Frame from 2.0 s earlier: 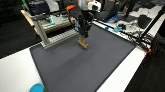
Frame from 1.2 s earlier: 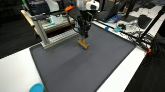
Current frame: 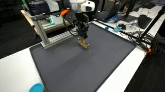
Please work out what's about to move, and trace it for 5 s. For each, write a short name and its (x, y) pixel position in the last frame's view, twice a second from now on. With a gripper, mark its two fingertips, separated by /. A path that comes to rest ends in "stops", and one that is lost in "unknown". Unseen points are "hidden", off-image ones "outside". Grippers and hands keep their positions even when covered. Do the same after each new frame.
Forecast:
wooden hand roller: (83, 43) (83, 43) (83, 43) (84, 42) (84, 42) (85, 41) (88, 38) (90, 36) (87, 38) (85, 39) (85, 39)
gripper: (84, 35)/(80, 32) (83, 35)/(80, 32) (83, 36)/(79, 33) (83, 36)/(80, 33) (84, 36)/(80, 33) (84, 36)/(80, 33) (89, 33)/(85, 30) (94, 23)/(90, 21) (91, 25)/(90, 23) (90, 30)/(88, 27) (91, 29)/(89, 27)

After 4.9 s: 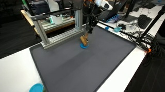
wooden hand roller: (85, 39) (87, 39) (88, 39) (89, 39) (87, 40) (87, 40) (86, 41) (84, 42) (84, 42) (82, 44) (79, 45)
gripper: (90, 30)/(89, 27) (94, 27)/(92, 25) (95, 29)/(94, 26) (95, 29)/(93, 27) (93, 31)/(92, 29) (93, 31)/(91, 29) (94, 31)/(91, 29) (92, 33)/(89, 31) (92, 33)/(89, 31) (90, 35)/(88, 33) (88, 38)/(86, 35)

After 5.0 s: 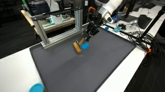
wooden hand roller: (79, 45) (71, 40) (72, 27) (72, 17) (72, 15) (71, 9) (75, 9) (76, 14) (72, 16) stops
gripper: (88, 38)/(86, 35) (77, 31)/(78, 27) (70, 15)/(73, 11) outside outside outside outside (73, 2)/(79, 1) (69, 3)/(74, 2) outside (67, 1)/outside

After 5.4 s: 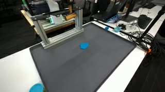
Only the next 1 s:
wooden hand roller: (71, 15) (71, 17) (71, 19)
gripper: (67, 2)/(71, 1) (68, 6)/(72, 4) (68, 7)/(75, 5)

